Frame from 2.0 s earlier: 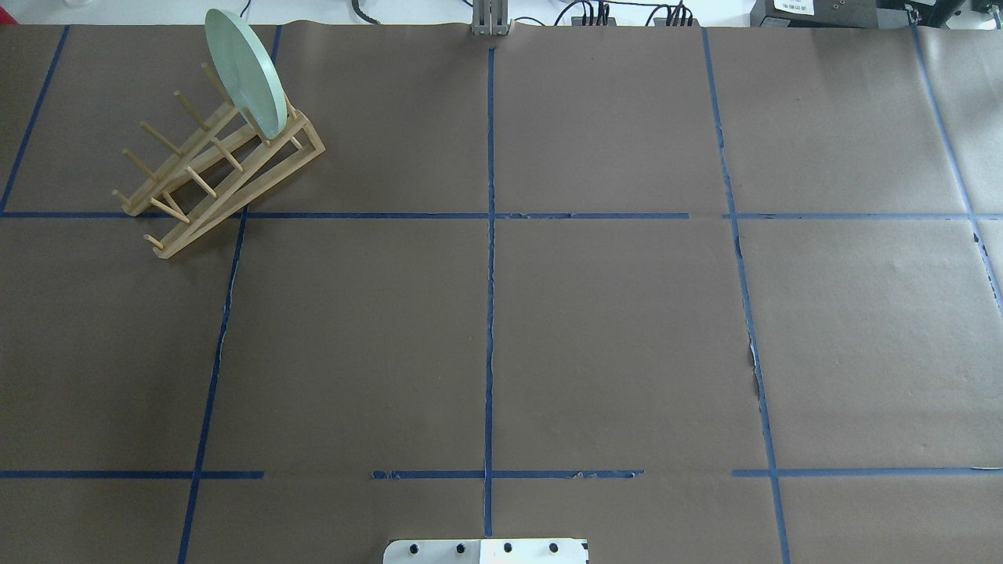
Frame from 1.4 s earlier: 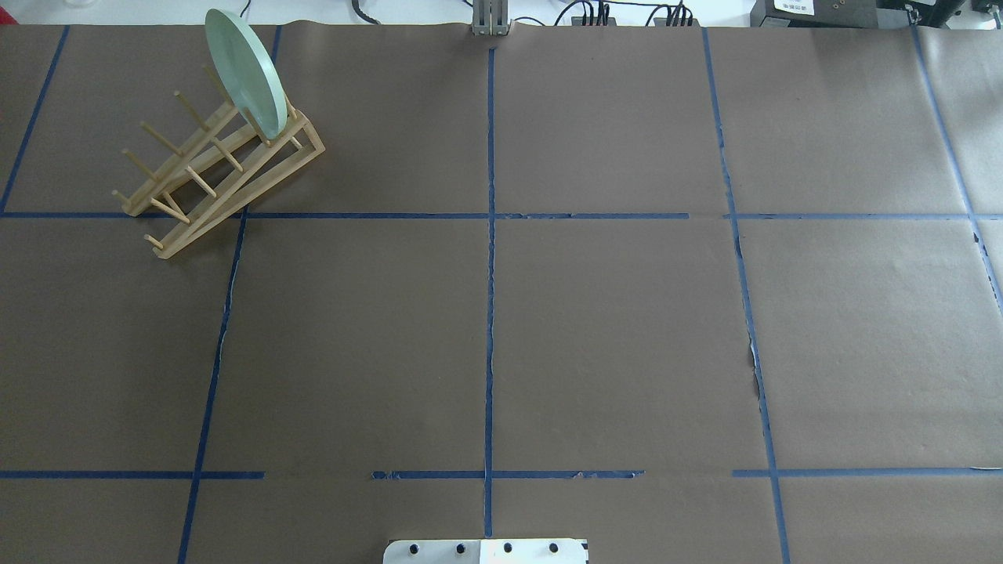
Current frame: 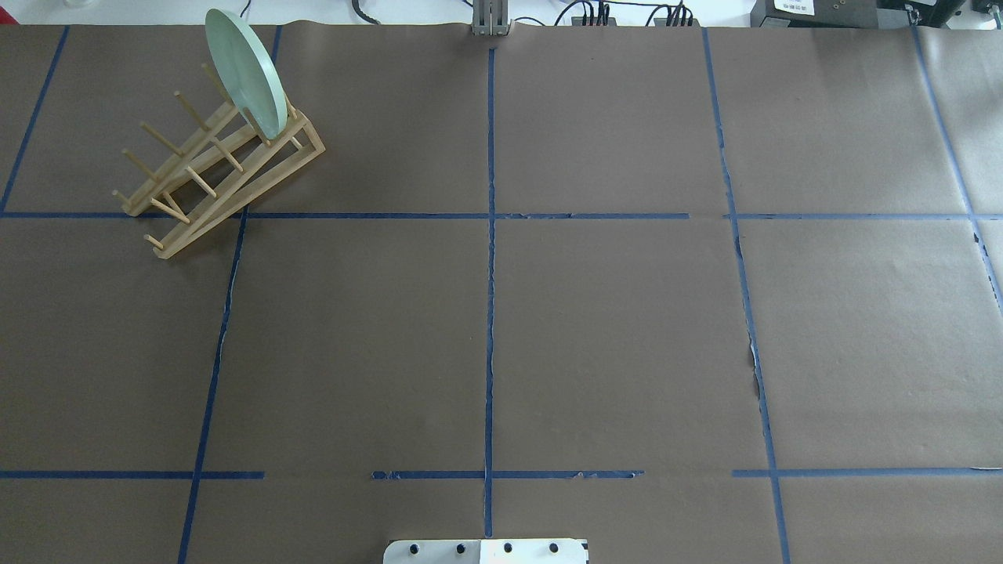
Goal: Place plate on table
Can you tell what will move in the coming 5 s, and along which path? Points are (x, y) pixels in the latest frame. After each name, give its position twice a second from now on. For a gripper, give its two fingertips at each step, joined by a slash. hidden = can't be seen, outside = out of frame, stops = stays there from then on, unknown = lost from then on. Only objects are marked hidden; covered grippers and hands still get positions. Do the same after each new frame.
robot's left gripper: outside (52, 51)/(90, 5) (153, 72)/(177, 17) (201, 68)/(219, 9) (221, 62)/(239, 6) (233, 55)/(249, 9) (240, 48)/(251, 19) (243, 43)/(250, 24) (246, 31)/(247, 28) (242, 27)/(243, 24) (234, 30)/(235, 27)

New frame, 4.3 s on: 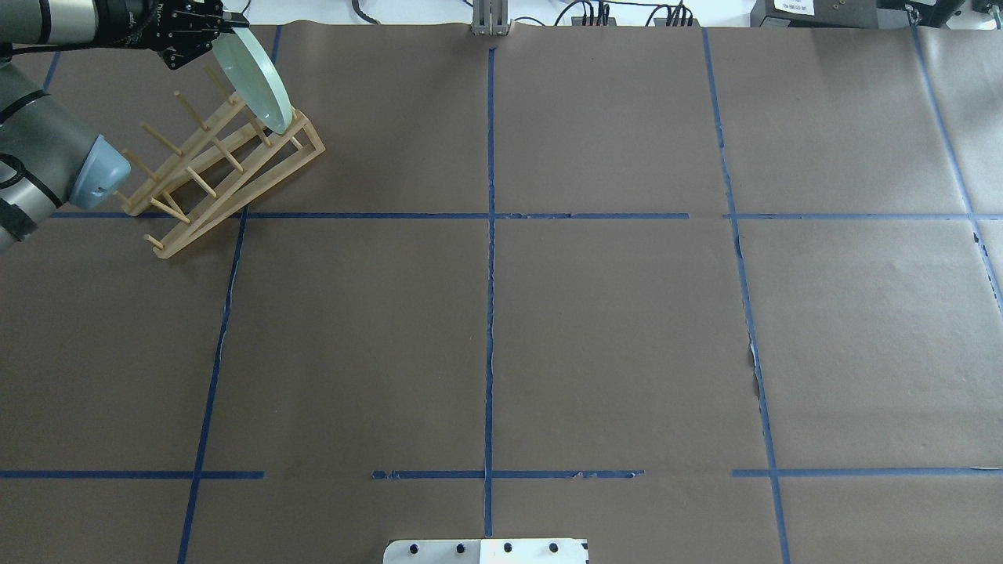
pale green plate: (252, 77) (248, 78) (246, 77) (235, 64) (211, 40) (166, 4) (197, 0) (236, 1) (290, 61) (343, 121) (365, 219)
robot's left gripper: (244, 27)/(245, 24) (236, 30)/(237, 27) (232, 27)/(232, 24) (216, 10)/(217, 7) outside outside outside outside outside (381, 80)/(384, 78) (420, 208)/(423, 207)

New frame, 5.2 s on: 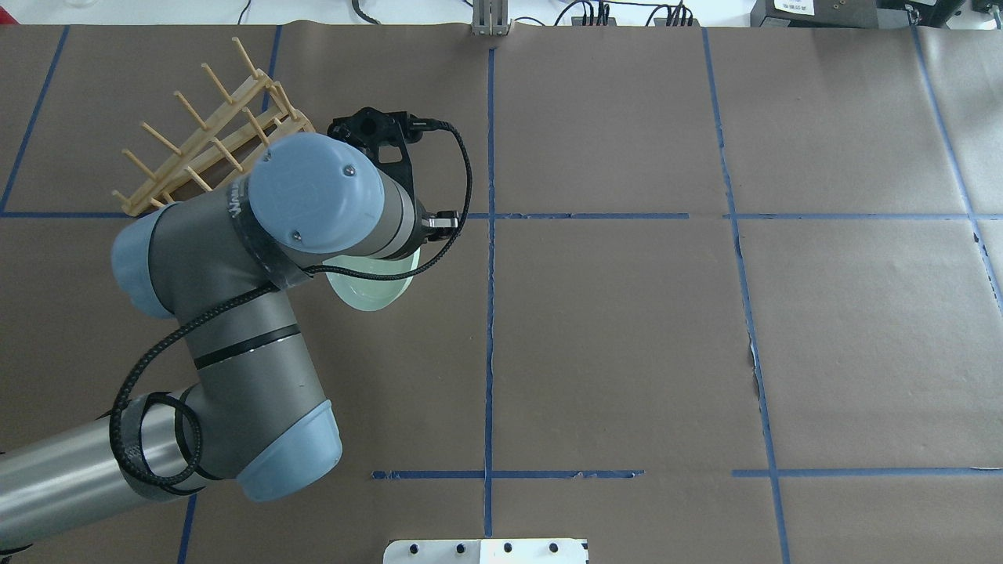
pale green plate: (370, 254) (361, 268) (373, 279) stops
robot's left gripper: (417, 236)/(420, 236) (398, 274)/(401, 275) (384, 268)/(417, 283) (375, 255)/(437, 283) (337, 187)/(409, 207) (167, 58)/(245, 72) outside/(14, 73) outside outside outside outside

